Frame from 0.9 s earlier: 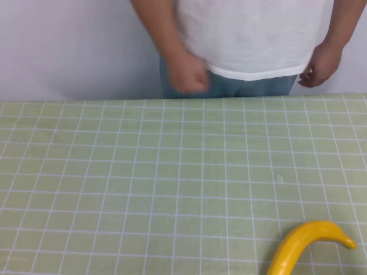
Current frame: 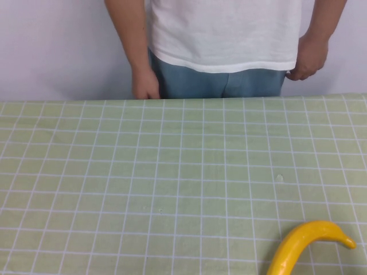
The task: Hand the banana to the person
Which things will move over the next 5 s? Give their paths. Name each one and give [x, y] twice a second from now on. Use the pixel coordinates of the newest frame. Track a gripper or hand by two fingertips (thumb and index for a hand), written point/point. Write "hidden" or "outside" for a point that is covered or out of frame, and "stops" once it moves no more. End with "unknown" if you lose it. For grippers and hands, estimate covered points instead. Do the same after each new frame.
yellow banana: [299, 245] [299, 245] [299, 245] [299, 245] [299, 245] [299, 245] [299, 245] [299, 245] [299, 245] [296, 245] [280, 245]
hand on the left: [156, 101]/[147, 106] [158, 99]/[150, 104] [161, 97]/[153, 101] [163, 96]/[155, 100] [162, 95]/[155, 100] [165, 95]/[157, 100] [164, 95]/[157, 100] [165, 95]/[158, 100] [176, 93]/[179, 101] [155, 98]/[181, 130] [126, 101]/[170, 158]
hand on the right: [289, 71]/[286, 76] [285, 70]/[284, 75] [281, 69]/[281, 75] [279, 70]/[280, 76] [280, 70]/[280, 77] [281, 69]/[281, 74] [280, 69]/[280, 75] [282, 69]/[282, 74] [284, 68]/[284, 74] stops
robot's right gripper: outside outside outside outside outside outside outside outside [331, 224]/[334, 191] [316, 233]/[317, 208] [316, 217]/[316, 216]

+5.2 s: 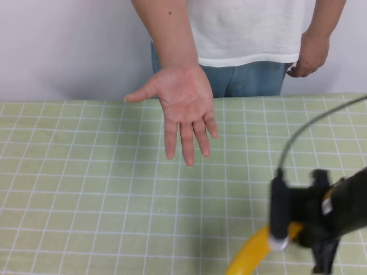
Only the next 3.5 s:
yellow banana: [271, 243] [177, 218] [181, 174] [185, 130] [189, 103] [194, 103] [197, 103] [200, 105]
hand on the left: [126, 99]/[170, 158] [128, 96]/[173, 158] [143, 98]/[174, 137] [157, 101]/[175, 116] [168, 102]/[177, 103] [172, 103]/[181, 103] [176, 104]/[184, 103] [178, 105]/[186, 104]
robot's right gripper: [278, 227]/[278, 227] [218, 126]/[219, 126] [247, 35]/[247, 35] [227, 62]/[237, 43] [263, 13]/outside [310, 126]/[310, 126] outside outside

